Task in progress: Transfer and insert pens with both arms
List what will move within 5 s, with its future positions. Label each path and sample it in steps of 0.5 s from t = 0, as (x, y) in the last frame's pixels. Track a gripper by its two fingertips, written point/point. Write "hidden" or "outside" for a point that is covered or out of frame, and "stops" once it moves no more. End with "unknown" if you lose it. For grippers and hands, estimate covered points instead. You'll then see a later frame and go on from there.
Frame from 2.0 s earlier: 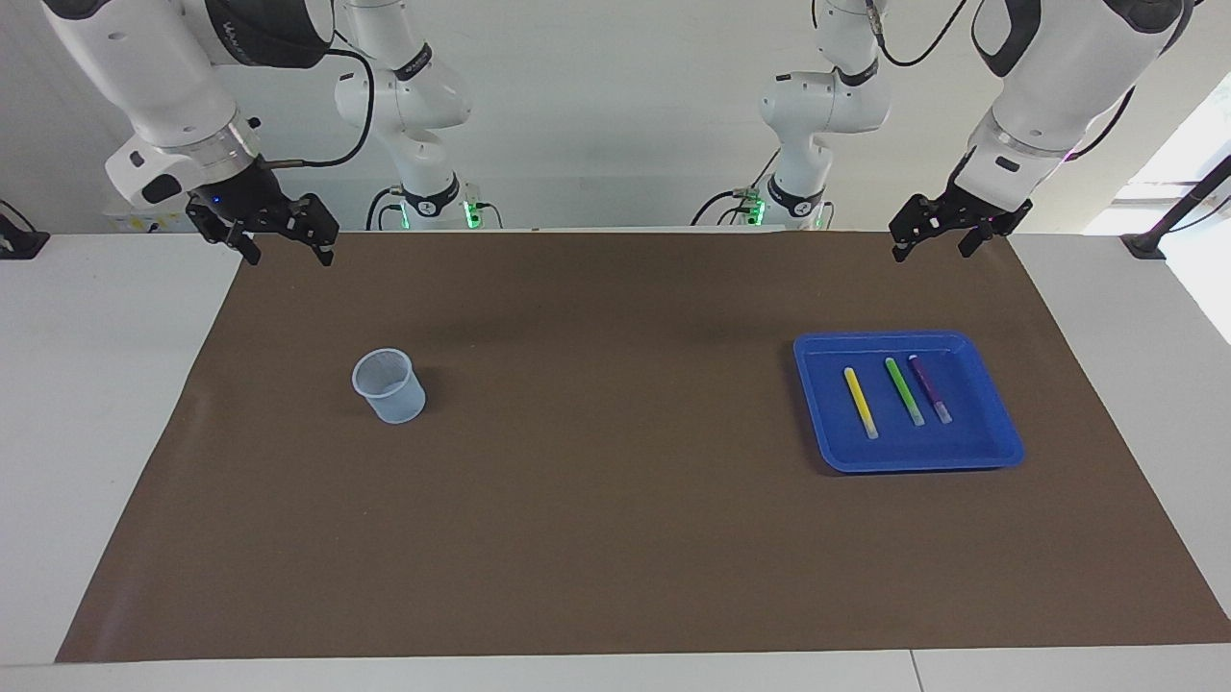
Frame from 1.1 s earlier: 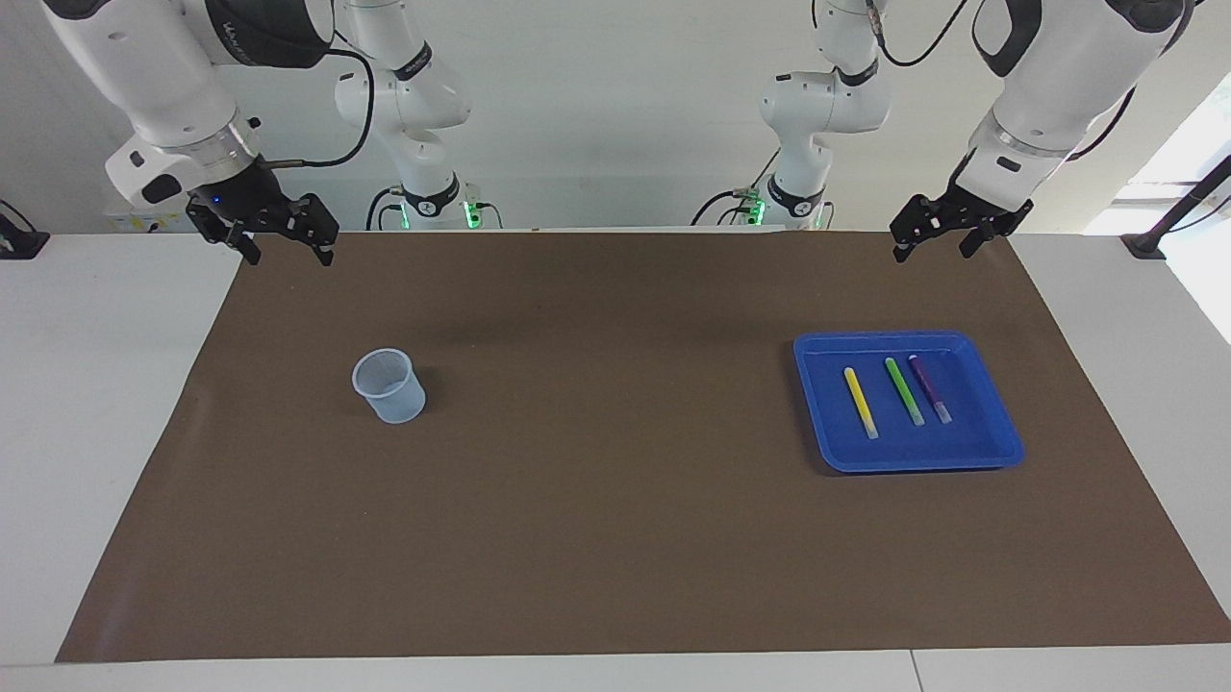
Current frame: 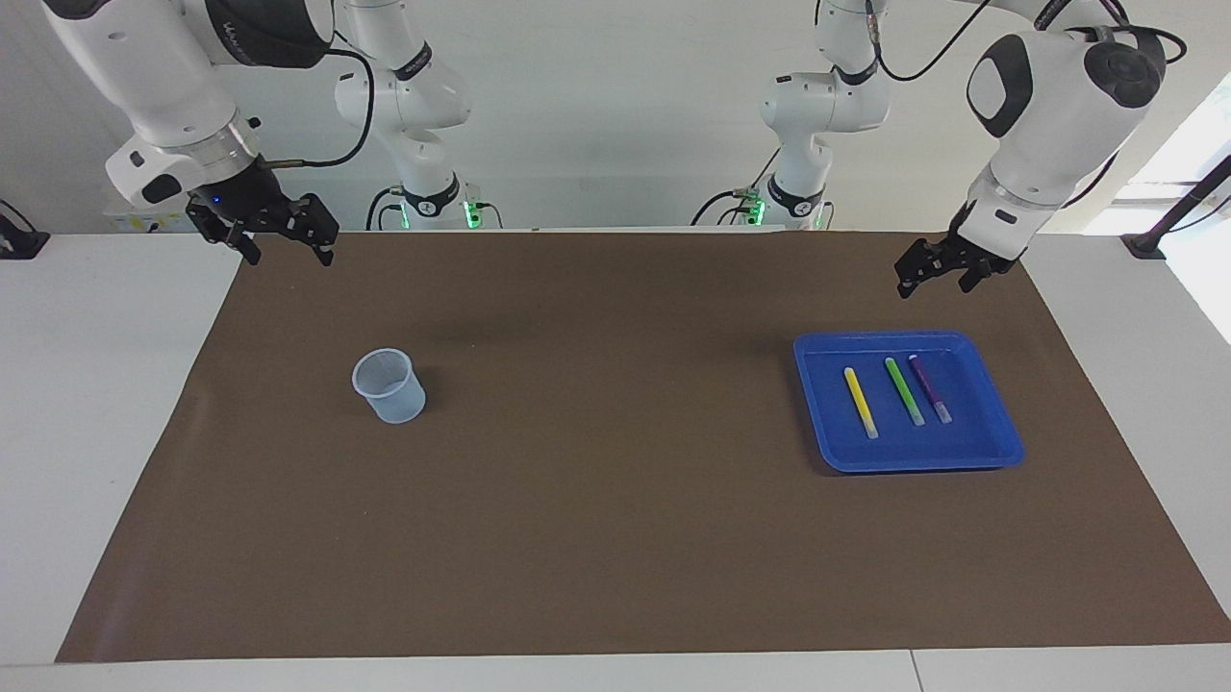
purple pen: (929, 388) (929, 388) (929, 388) (929, 388) (929, 388) (930, 388) (926, 384) (917, 375) (846, 332) (754, 286) (676, 273)
robot's left gripper: (907, 293)/(964, 287) (927, 344)/(980, 341) (927, 376)/(975, 373) (919, 386)/(961, 383) (918, 388)/(954, 385) (921, 392)/(944, 391) (928, 393)/(937, 392) (917, 384)/(925, 383) (836, 331)/(842, 325) (752, 291)/(755, 283) (678, 283)/(678, 274)
robot's right gripper: (258, 259)/(326, 260) (258, 259)/(326, 260) (258, 259)/(326, 260) (258, 259)/(326, 260) (258, 259)/(326, 260) (263, 258)/(331, 259) (306, 257)/(366, 249) (370, 253)/(422, 235) (394, 243)/(442, 229) (441, 246)/(477, 230) (544, 235)/(575, 219)

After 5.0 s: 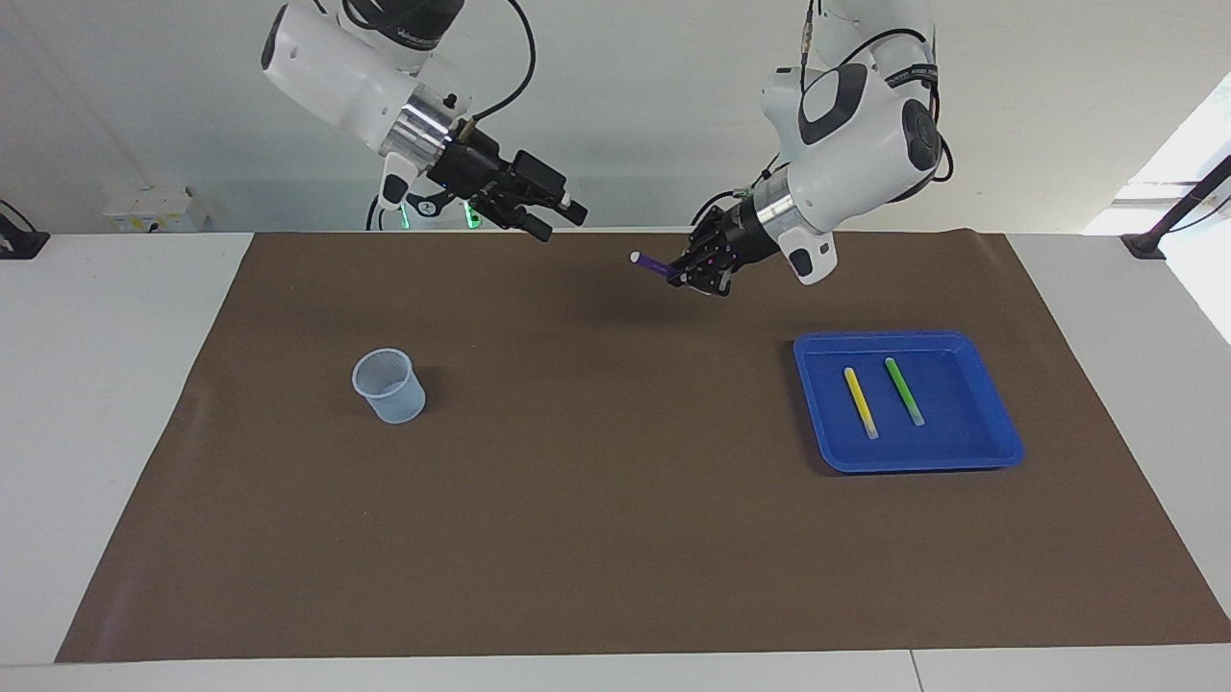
purple pen: (671, 273) (656, 265) (652, 263) (652, 263) (652, 263) (650, 264) (644, 268) (577, 279) (467, 302) (385, 331) (366, 356)
robot's left gripper: (675, 283)/(675, 273) (659, 272)/(657, 262) (655, 272)/(653, 263) (655, 271)/(653, 261) (655, 273)/(653, 263) (655, 275)/(652, 265) (654, 275)/(652, 265) (661, 286)/(650, 242) (669, 290)/(655, 237) (682, 299)/(681, 255) (752, 322)/(771, 291)
robot's right gripper: (550, 235)/(582, 219) (586, 247)/(613, 235) (609, 246)/(634, 236) (611, 255)/(631, 247) (612, 257)/(630, 250) (621, 254)/(628, 251) (621, 255)/(628, 252) (560, 266)/(570, 264) (405, 302)/(417, 297) (354, 327)/(366, 323) (359, 356)/(371, 352)

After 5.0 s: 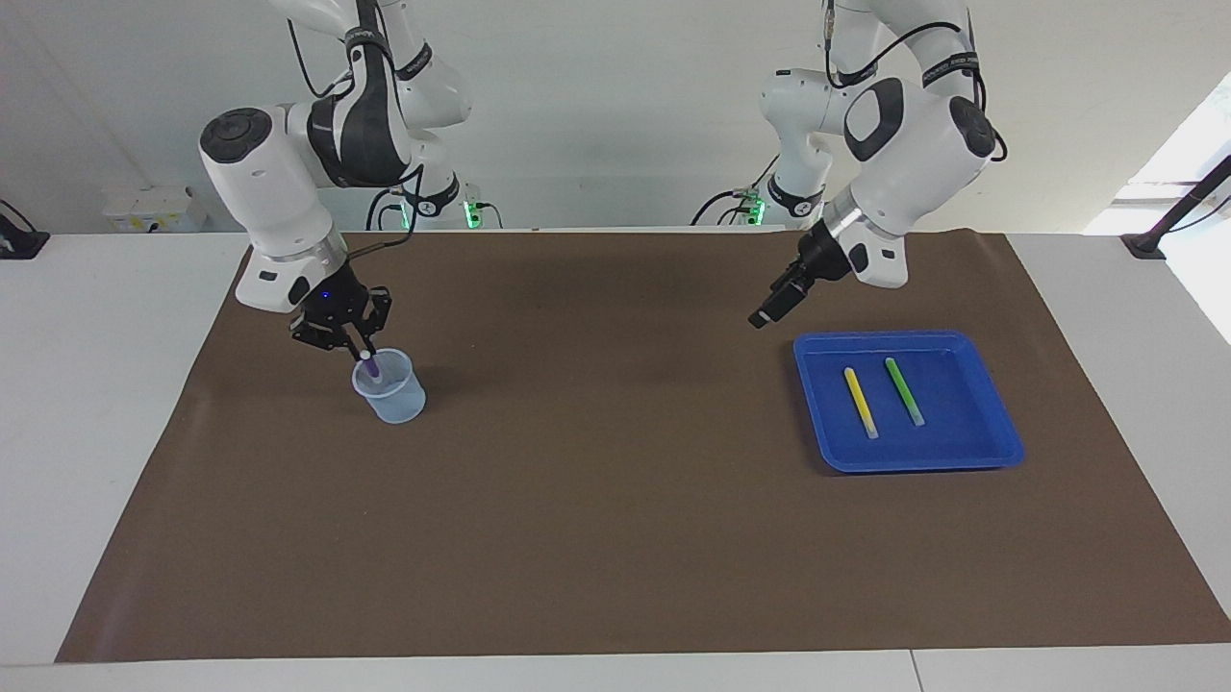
purple pen: (367, 358) (379, 373) (383, 378) (390, 394) stops
green pen: (904, 390) (904, 390) (904, 390) (904, 390) (904, 390) (904, 391) (905, 392) (898, 379) (860, 334) (758, 301) (702, 288)
robot's left gripper: (760, 324)/(780, 295) (839, 344)/(877, 330) (870, 377)/(918, 379) (882, 395)/(934, 401) (886, 398)/(928, 404) (891, 399)/(928, 403) (903, 403)/(912, 404) (910, 395)/(919, 395) (867, 351)/(873, 346) (766, 315)/(768, 307) (711, 301)/(713, 292)
robot's right gripper: (360, 358)/(371, 353) (372, 371)/(382, 366) (374, 370)/(387, 365) (344, 374)/(397, 353) (406, 353)/(459, 328) (521, 317)/(561, 303) (599, 299)/(634, 291) (654, 288)/(689, 281) (651, 290)/(686, 283) (654, 289)/(689, 282) (675, 279)/(712, 268)

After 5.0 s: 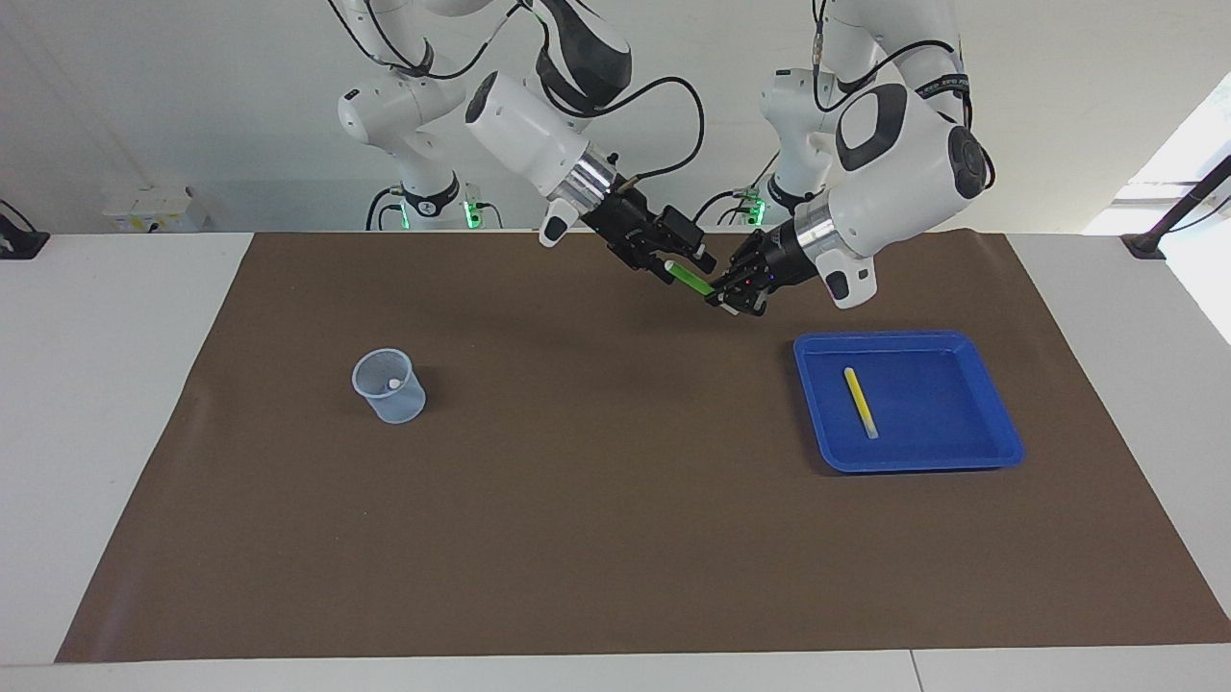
green pen: (702, 288) (704, 284) (703, 284) (702, 284) (700, 283) (577, 296) (374, 314) (363, 350) (378, 371) stops
robot's left gripper: (712, 301)/(713, 293) (715, 297)/(716, 288) (714, 297)/(715, 288) (713, 296)/(714, 287) (712, 299)/(714, 286) (755, 325)/(760, 281) (787, 330)/(823, 311) (818, 353)/(870, 352) (835, 389)/(887, 390) (845, 413)/(888, 415) (854, 417)/(873, 418)
robot's right gripper: (675, 279)/(712, 268) (677, 284)/(700, 277) (681, 281)/(704, 274) (690, 279)/(700, 276) (689, 278)/(696, 276) (562, 289)/(571, 286) (353, 315)/(365, 310) (353, 351)/(364, 346) (344, 357)/(380, 341) (391, 335)/(445, 307) (488, 300)/(534, 285)

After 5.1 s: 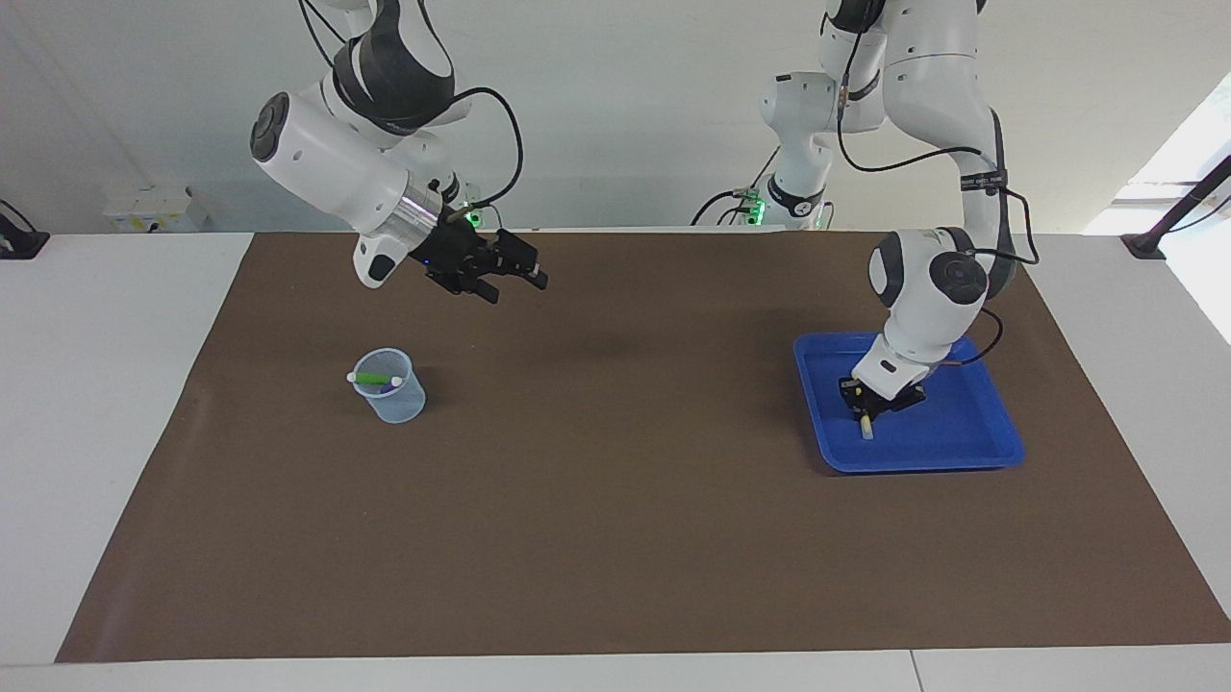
yellow pen: (862, 404) (866, 388) (869, 363) (810, 328) (741, 307) (695, 298) (689, 288) stops
robot's left gripper: (859, 418)/(870, 418) (863, 411)/(872, 411) (869, 380)/(878, 379) (812, 342)/(818, 336) (748, 324)/(750, 315) (705, 315)/(706, 306) (700, 301)/(700, 292) (700, 302)/(699, 292) stops
robot's right gripper: (499, 297)/(544, 284) (538, 288)/(582, 278) (545, 286)/(589, 275) (570, 279)/(614, 270) (608, 274)/(651, 264) (634, 264)/(674, 253) (651, 274)/(680, 265) (654, 279)/(683, 270) (659, 281)/(680, 274) (656, 285)/(678, 278) (663, 284)/(672, 281)

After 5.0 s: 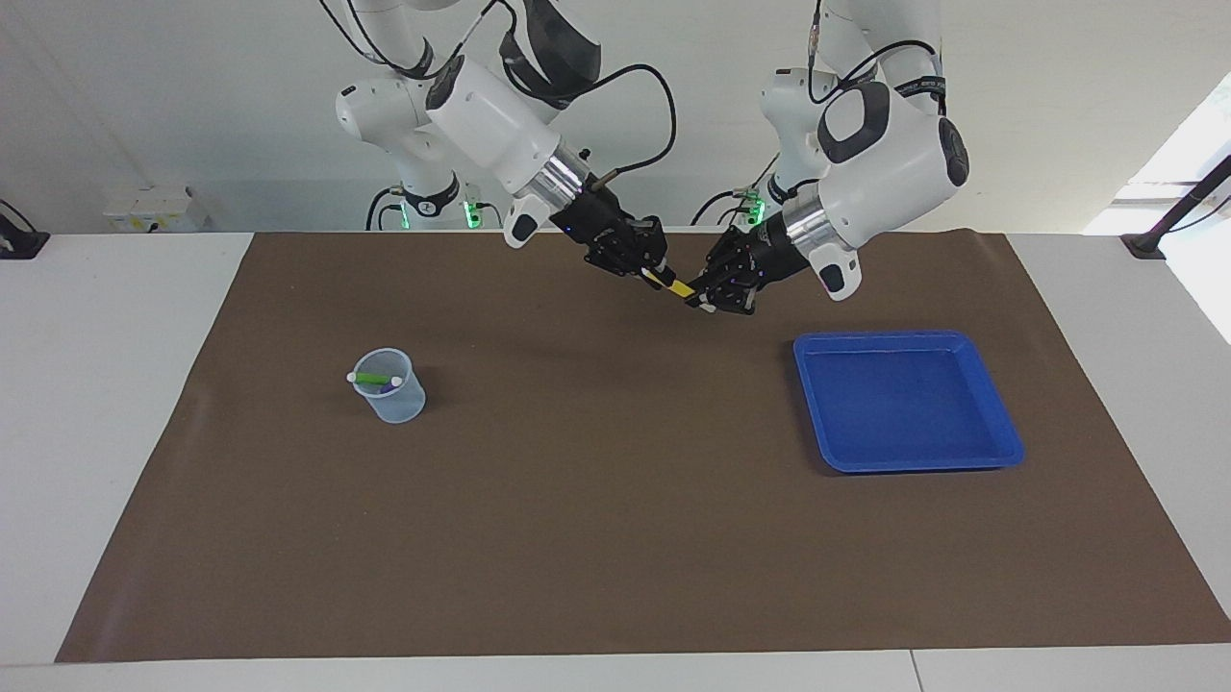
yellow pen: (679, 288) (677, 289) (655, 295) (546, 300) (421, 313) (384, 335) (383, 351) (384, 365) (383, 381) stops
robot's left gripper: (691, 303)/(690, 294) (688, 304)/(688, 295) (695, 316)/(690, 280) (715, 326)/(708, 277) (727, 332)/(725, 287) (747, 339)/(755, 300) (830, 319)/(861, 292) (880, 290)/(935, 280) (885, 269)/(946, 268) stops
robot's right gripper: (663, 284)/(672, 281) (660, 285)/(669, 282) (656, 288)/(664, 285) (528, 302)/(538, 298) (416, 312)/(427, 308) (373, 336)/(384, 331) (374, 356)/(385, 350) (364, 357)/(392, 341) (350, 352)/(406, 322) (324, 296)/(390, 274) (280, 272)/(354, 256)

